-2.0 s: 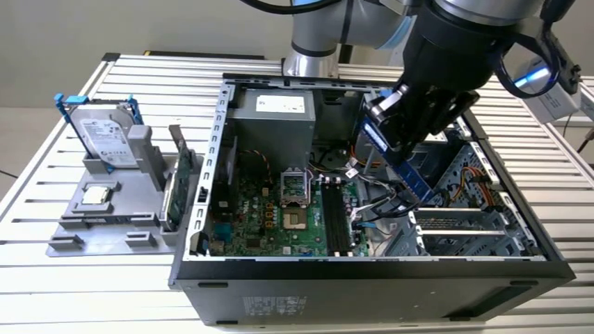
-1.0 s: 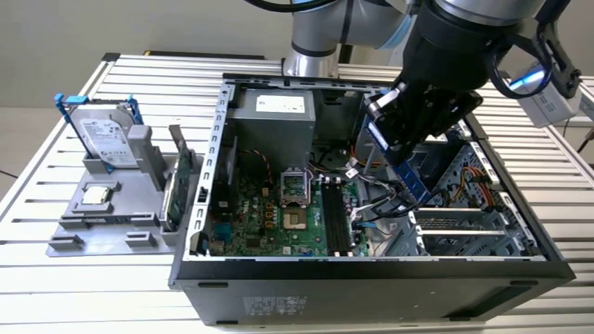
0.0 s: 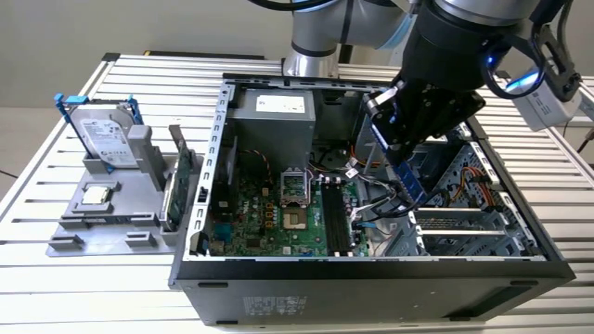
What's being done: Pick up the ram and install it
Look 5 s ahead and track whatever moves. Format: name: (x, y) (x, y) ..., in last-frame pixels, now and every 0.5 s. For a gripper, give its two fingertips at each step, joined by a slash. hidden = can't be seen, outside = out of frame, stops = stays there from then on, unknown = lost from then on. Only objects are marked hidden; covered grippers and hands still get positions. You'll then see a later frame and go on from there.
gripper: (397, 158)/(397, 158) (397, 158)/(397, 158) (397, 158)/(397, 158) (397, 159)/(397, 159) (396, 160)/(396, 160) (395, 162)/(395, 162) (393, 163)/(393, 163) (393, 165)/(393, 165) stops

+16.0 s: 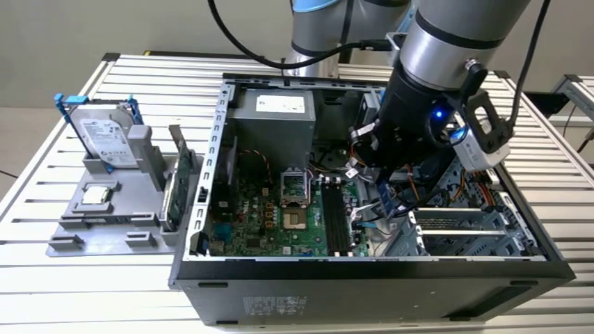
blue RAM stick: (379, 177) (378, 178) (377, 179) (375, 180) (372, 183) (369, 185) (366, 186) (363, 188) (361, 190) stops
gripper: (380, 178)/(380, 178) (380, 179)/(380, 179) (379, 180)/(379, 180) (378, 182)/(378, 182) (374, 183)/(374, 183) (371, 184)/(371, 184) (368, 185)/(368, 185) (364, 187)/(364, 187) (363, 189)/(363, 189) stops

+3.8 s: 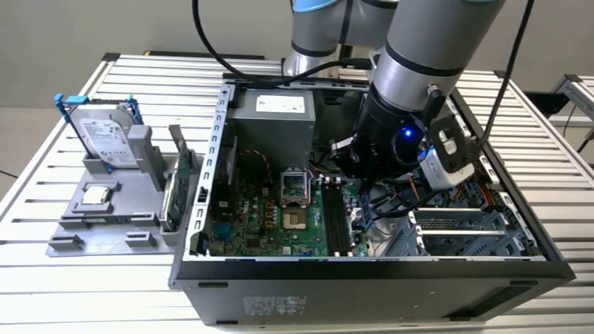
blue RAM stick: (361, 189) (360, 191) (359, 191) (359, 191) (358, 193) (357, 194) (356, 196) (355, 197) stops
gripper: (363, 189)/(363, 189) (362, 190)/(362, 190) (361, 191)/(361, 191) (360, 191)/(360, 191) (360, 192)/(360, 192) (359, 194)/(359, 194) (359, 195)/(359, 195) (358, 197)/(358, 197) stops

